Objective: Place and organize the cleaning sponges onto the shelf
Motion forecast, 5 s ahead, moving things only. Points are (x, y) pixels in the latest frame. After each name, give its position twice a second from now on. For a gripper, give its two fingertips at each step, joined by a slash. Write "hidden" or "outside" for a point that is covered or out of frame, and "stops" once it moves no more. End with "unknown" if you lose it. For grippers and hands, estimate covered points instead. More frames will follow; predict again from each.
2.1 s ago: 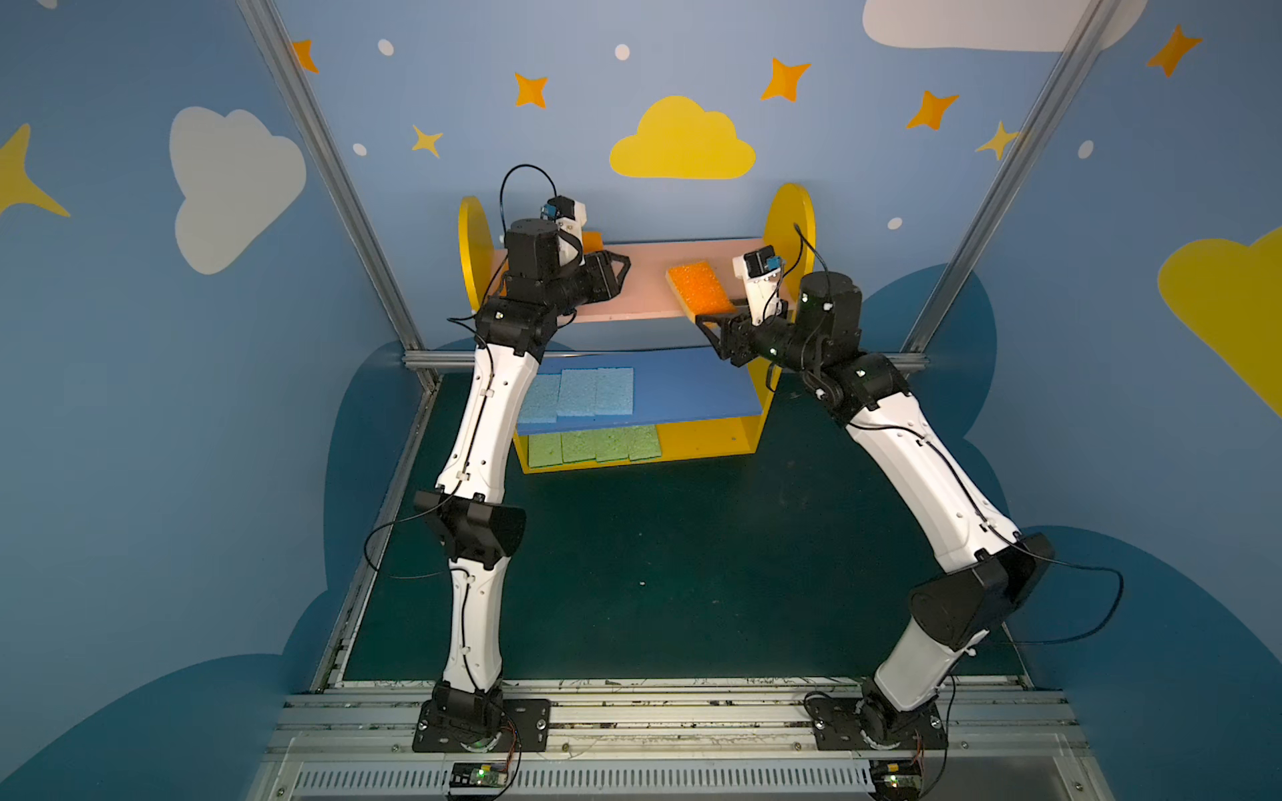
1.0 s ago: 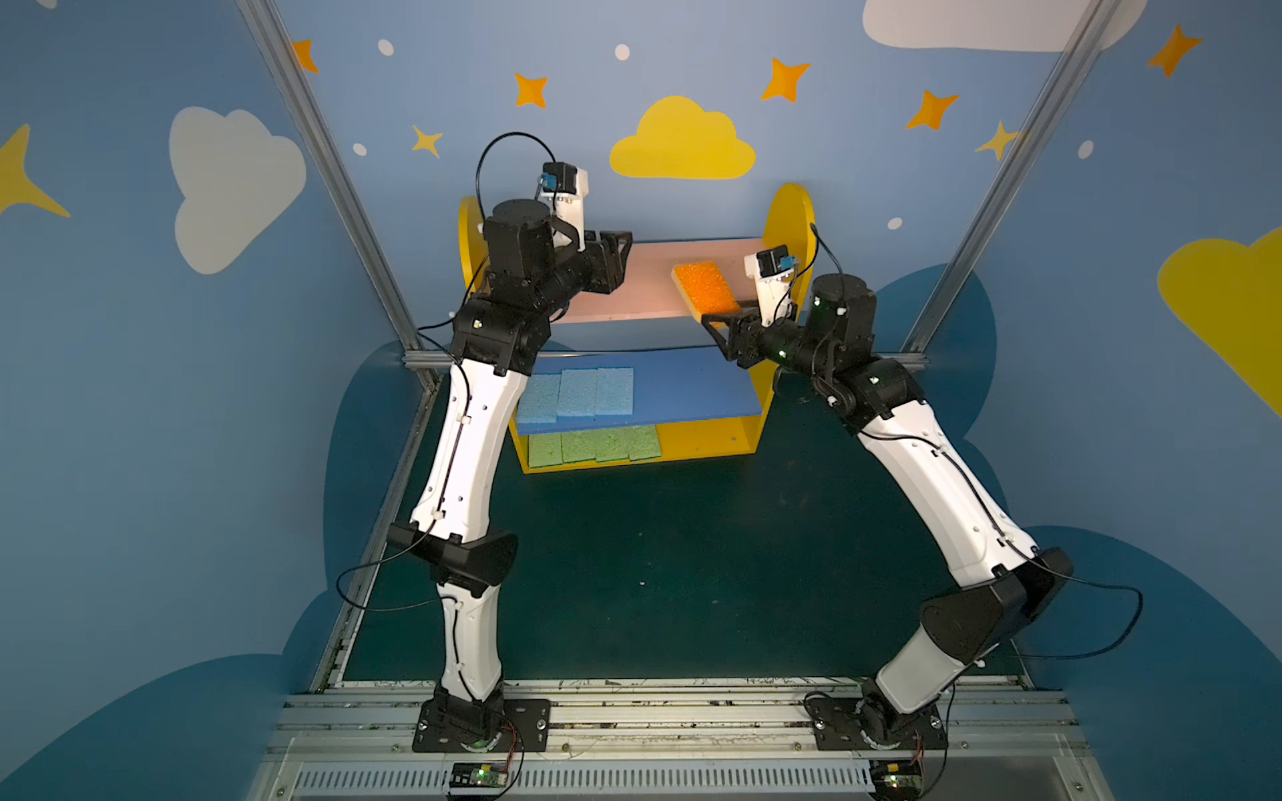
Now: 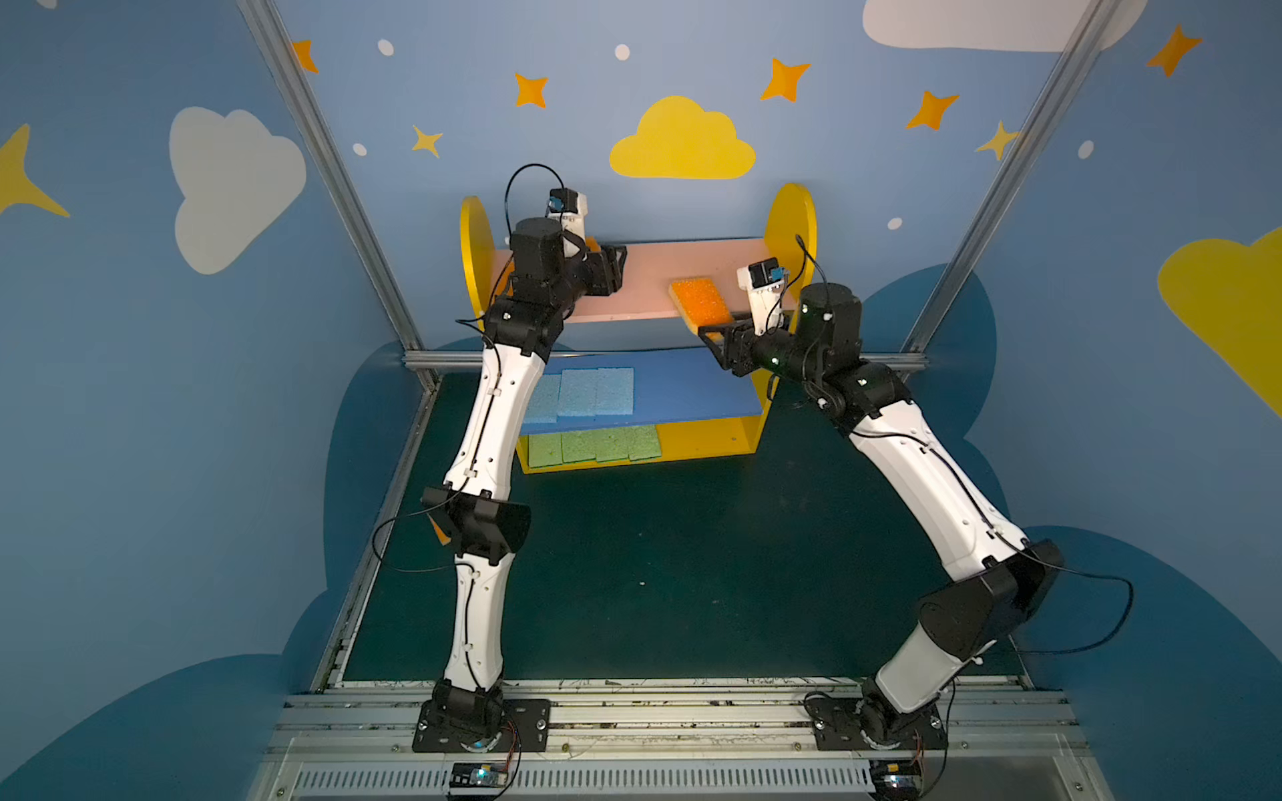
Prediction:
orange and yellow sponge: (701, 306) (703, 310) (710, 313) (718, 316) (721, 286) (718, 277) (714, 282) hidden (730, 274) (716, 263) (736, 408)
orange and yellow sponge: (585, 258) (591, 260) (616, 274) (645, 290) (652, 292) (651, 293) (647, 294) (646, 293) (644, 293) (637, 294) (628, 296)
robot's left gripper: (591, 249)/(623, 249) (604, 262)/(627, 263) (637, 293)/(658, 296) (643, 303)/(666, 306) (627, 283)/(663, 291) (617, 344)/(658, 352) (583, 381)/(631, 388) (575, 436)/(619, 438) (575, 451)/(618, 452) stops
robot's right gripper: (701, 330)/(724, 321) (703, 336)/(725, 328) (717, 343)/(739, 336) (720, 343)/(743, 336) (720, 324)/(744, 316) (705, 293)/(740, 284) (697, 307)/(742, 287) (673, 293)/(715, 263) (642, 317)/(681, 288) (634, 326)/(671, 291) (637, 327)/(656, 306)

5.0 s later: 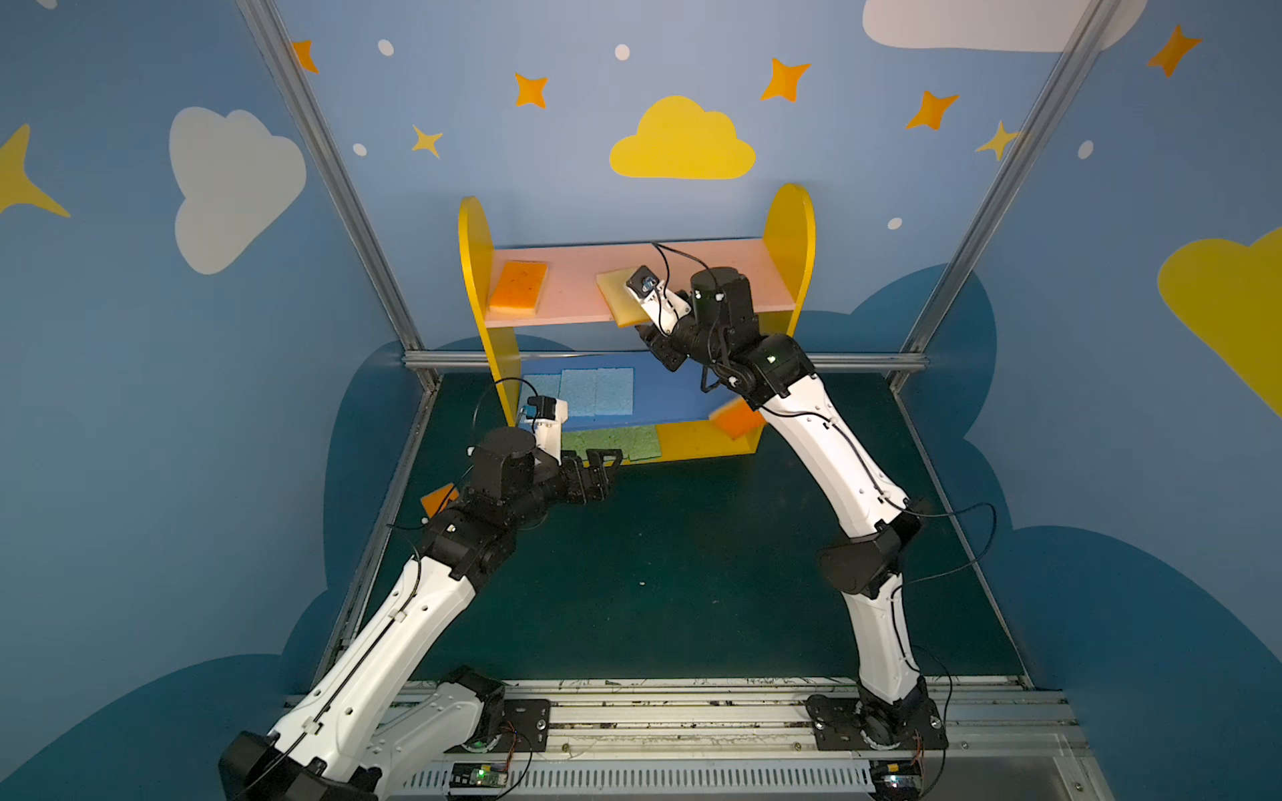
orange and yellow sponge: (737, 419) (757, 509) stops
orange and yellow sponge: (627, 296) (621, 296) (640, 280) (666, 263) stops
robot's left gripper: (578, 454)/(620, 454) (576, 453)/(618, 454) (566, 450)/(608, 449) (560, 448)/(602, 446) (557, 448)/(599, 445) (556, 432)/(598, 429) (561, 388)/(605, 385) (610, 301)/(656, 305) (665, 291)/(712, 304) (667, 288)/(720, 299) (660, 285)/(699, 291)
robot's right gripper: (637, 328)/(656, 307) (640, 326)/(650, 316) (663, 308)/(666, 307) (659, 283)/(661, 288) (627, 280)/(635, 298) (629, 290)/(648, 297) (696, 271)/(723, 270) (728, 312)/(754, 312) (782, 355)/(807, 357) (781, 367)/(807, 370) (781, 366)/(806, 369)

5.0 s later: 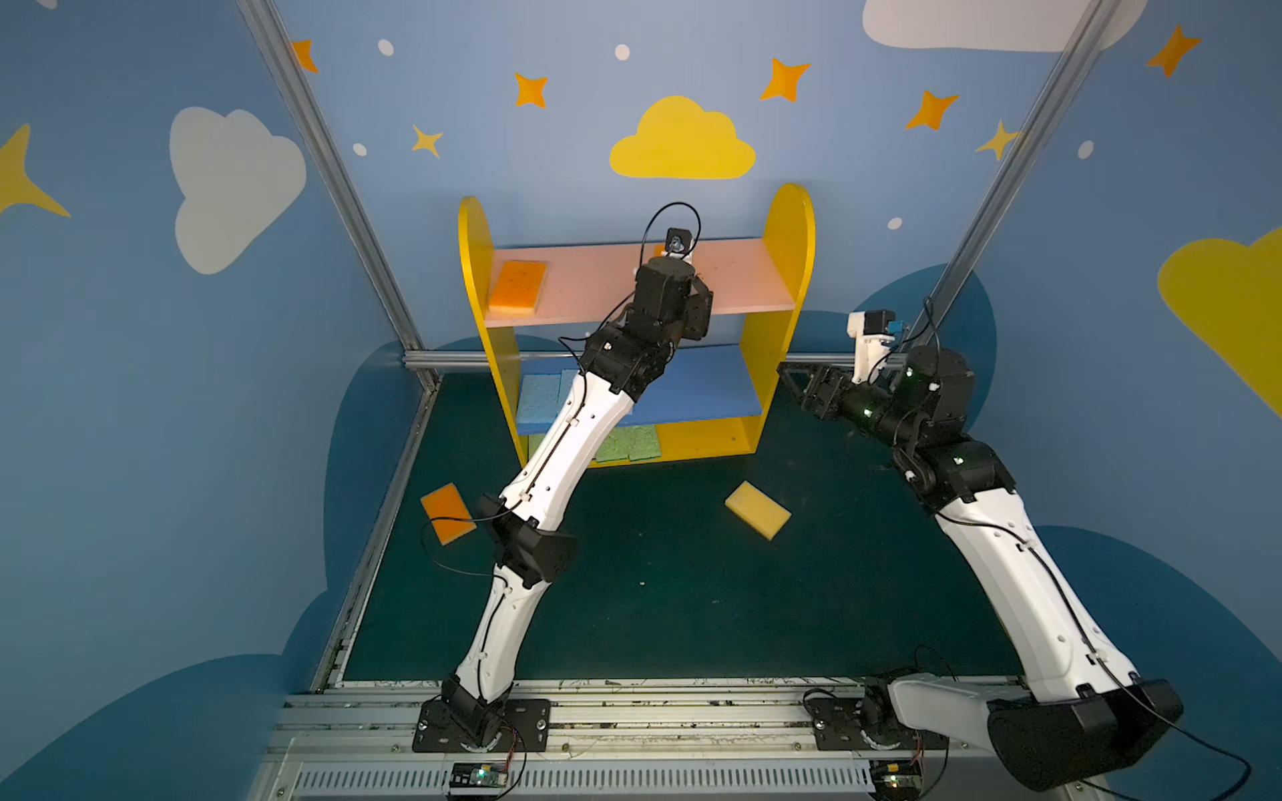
orange sponge: (517, 286) (517, 286) (517, 286) (517, 286) (517, 286) (517, 286) (517, 286) (517, 286) (517, 286) (531, 307) (528, 315)
robot's left gripper: (660, 285)/(699, 291) (643, 286)/(681, 291) (606, 272)/(655, 277) (635, 272)/(682, 275) (640, 272)/(674, 271) (661, 287)/(683, 291) (668, 293)/(669, 293) (641, 289)/(699, 303) (545, 359)/(612, 376) (479, 393)/(549, 397) (482, 396)/(550, 399)
robot's right gripper: (781, 366)/(806, 369) (780, 365)/(804, 369) (778, 365)/(802, 369) (778, 366)/(802, 370) (778, 368)/(802, 371) (778, 367)/(803, 371) (783, 373)/(809, 376) (787, 376)/(816, 378) (771, 345)/(794, 345) (780, 337)/(787, 337) (784, 344)/(791, 344)

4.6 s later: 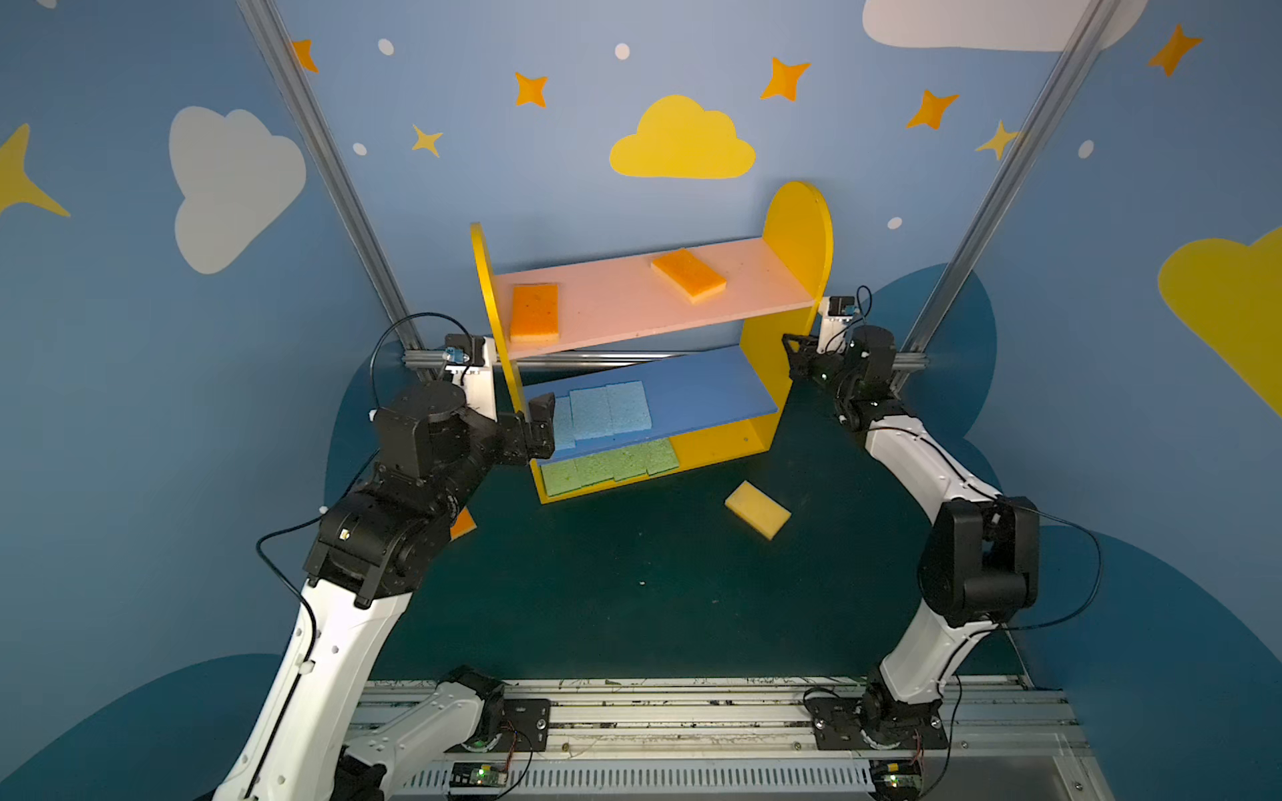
orange and yellow sponge: (687, 274) (686, 290) (685, 304) (685, 306) (687, 306) (688, 304) (687, 304) (687, 304) hidden (689, 296) (667, 304)
yellow shelf with pink and blue boards: (653, 360) (647, 372) (643, 382) stops
robot's left gripper: (481, 394)/(550, 397) (484, 395)/(552, 399) (533, 355)/(592, 362) (635, 309)/(695, 322) (662, 313)/(717, 324) (668, 315)/(698, 321) (665, 327)/(688, 331) (669, 266)/(712, 277) (690, 279)/(724, 285) (674, 308)/(706, 314) (674, 332)/(705, 341)
robot's right gripper: (782, 337)/(789, 337) (785, 350)/(792, 351) (785, 388)/(794, 388) (771, 394)/(803, 397) (757, 418)/(788, 414) (757, 422)/(786, 418) (757, 422)/(786, 418) (762, 425)/(791, 421) (766, 435)/(795, 430) (767, 434)/(794, 430) (781, 442)/(807, 437)

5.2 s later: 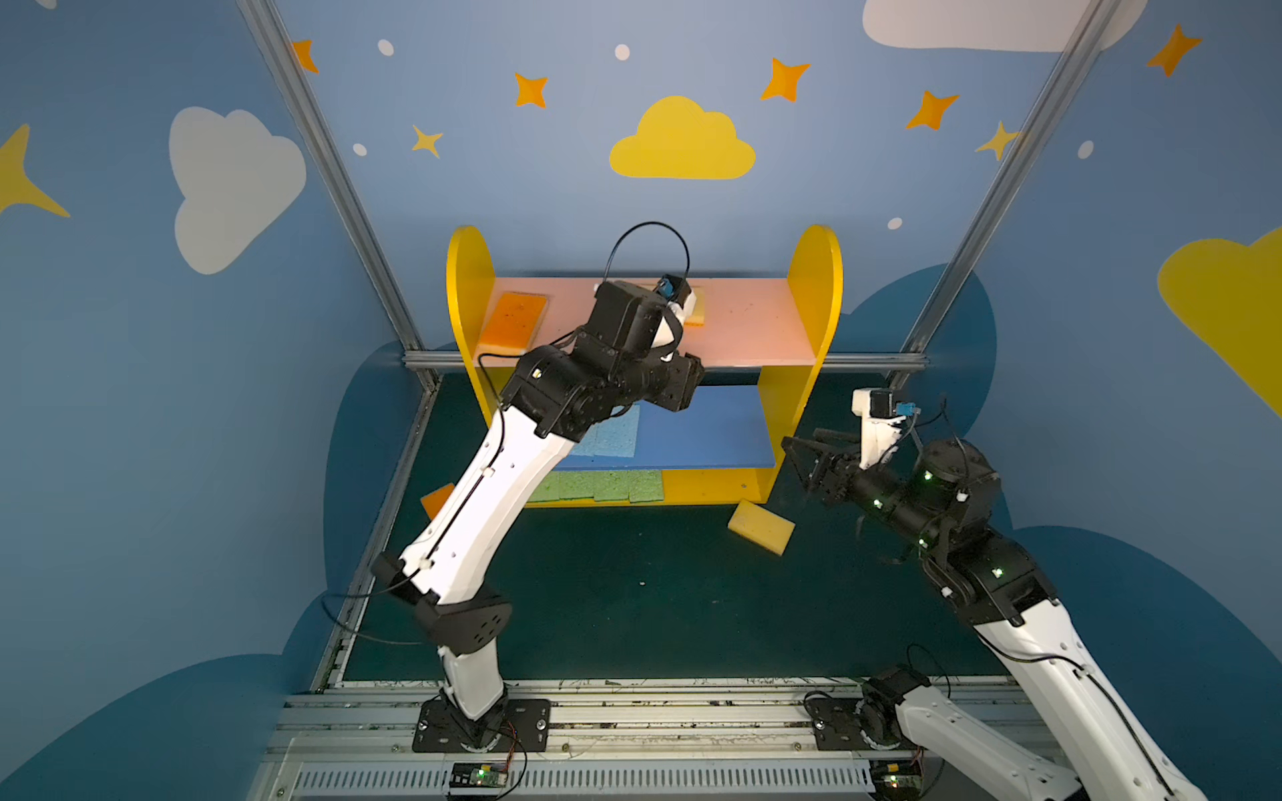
orange and yellow sponge: (667, 304) (667, 304) (666, 306) (664, 310) (661, 324) (659, 356) (667, 352) (673, 356) (675, 360) (657, 364) (648, 369)
robot's left gripper: (667, 359)/(699, 369) (572, 404)/(635, 425) (543, 468)/(602, 485) (545, 485)/(602, 501) (543, 487)/(600, 502) (573, 416)/(625, 421) (610, 383)/(651, 376) (631, 369)/(656, 361) (649, 369)/(657, 366) (633, 373)/(634, 373) (614, 379)/(615, 379)
robot's right gripper: (784, 441)/(812, 434) (722, 343)/(737, 337) (685, 284)/(685, 284) (685, 285)/(685, 285) (680, 307)/(680, 307) (678, 333)/(678, 333) (685, 330)/(685, 330) (688, 333)/(688, 333) (689, 339)/(689, 339) (693, 353)/(710, 337) (703, 359)/(707, 345)

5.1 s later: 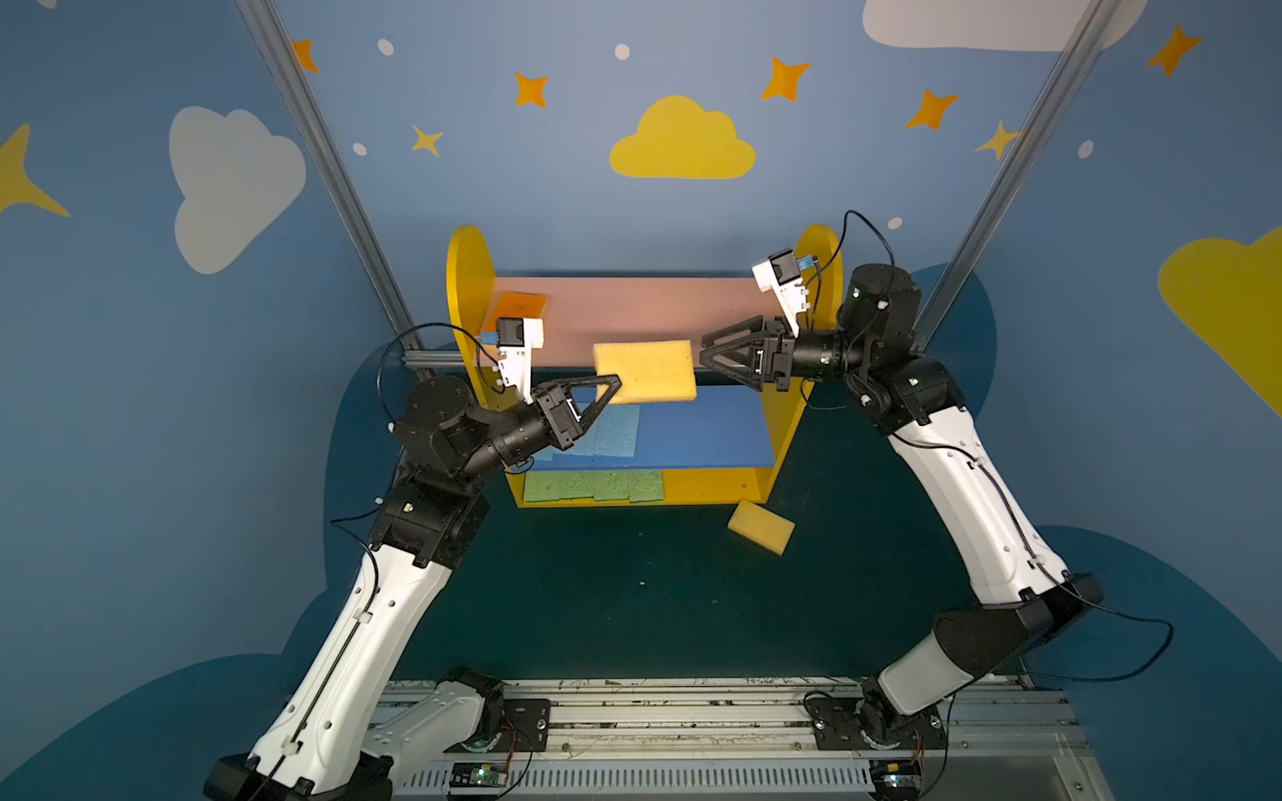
orange and yellow sponge: (645, 370) (642, 369) (638, 368) (637, 362) (639, 355) (625, 353) (585, 303) (564, 317) (585, 306) (597, 306) (567, 316)
robot's left gripper: (615, 380)/(616, 380) (614, 373)/(615, 373) (610, 380)/(611, 380) (610, 372)/(611, 372) (612, 365)/(612, 365) (569, 386)/(599, 384) (521, 452)/(564, 450) (514, 485)/(558, 483) stops
robot's right gripper: (701, 356)/(703, 344) (684, 355)/(683, 348) (685, 357)/(681, 349) (683, 361)/(679, 353) (677, 355)/(675, 353) (663, 355)/(663, 355) (617, 309)/(617, 308) (573, 340)/(574, 340) (591, 324)/(591, 324) (601, 322)/(602, 322) (573, 343)/(573, 342)

